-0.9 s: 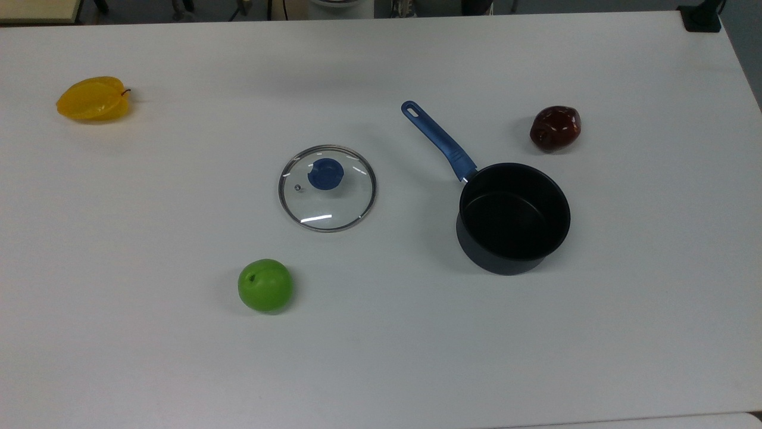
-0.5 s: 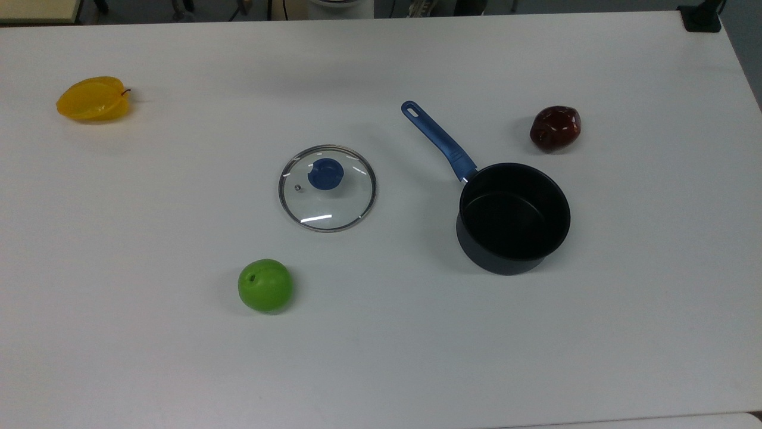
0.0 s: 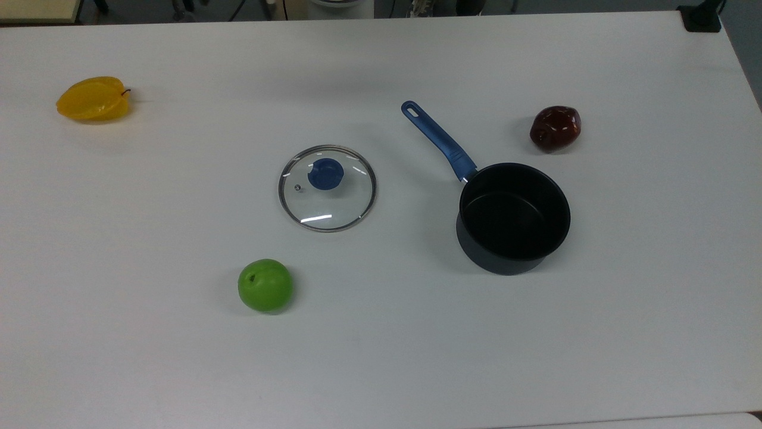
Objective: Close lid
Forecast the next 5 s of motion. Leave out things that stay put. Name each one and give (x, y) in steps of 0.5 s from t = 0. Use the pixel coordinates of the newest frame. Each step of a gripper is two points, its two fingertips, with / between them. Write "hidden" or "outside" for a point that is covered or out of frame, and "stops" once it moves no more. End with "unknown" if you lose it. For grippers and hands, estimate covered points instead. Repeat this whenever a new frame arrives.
glass lid with blue knob: (327, 187) (327, 187) (327, 187) (327, 187) (327, 187) (323, 186) (320, 178) (340, 154) (419, 155) (486, 171) (508, 189)
black robot gripper: outside (292, 74)/(351, 97) (285, 113)/(339, 130) (288, 147)/(337, 162) (295, 165)/(343, 181) (303, 169)/(338, 182) (300, 160)/(334, 173) (320, 130)/(357, 146) (402, 130)/(440, 147) (472, 145)/(510, 161) (494, 165)/(533, 181)

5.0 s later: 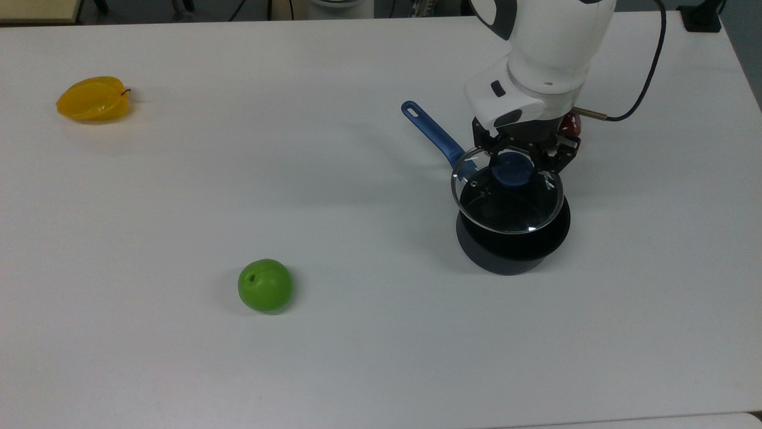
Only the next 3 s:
glass lid with blue knob: (507, 188) (518, 203) (519, 206) (519, 205) (518, 197) (510, 189) (506, 187)
black saucepan with blue handle: (500, 204) (500, 204) (500, 203) (500, 200) (498, 193) (491, 186) (488, 185)
black robot gripper: (493, 164)/(532, 180) (504, 177)/(544, 192) (505, 182)/(546, 197) (506, 182)/(546, 197) (504, 175)/(544, 189) (494, 167)/(538, 184) (483, 162)/(544, 186)

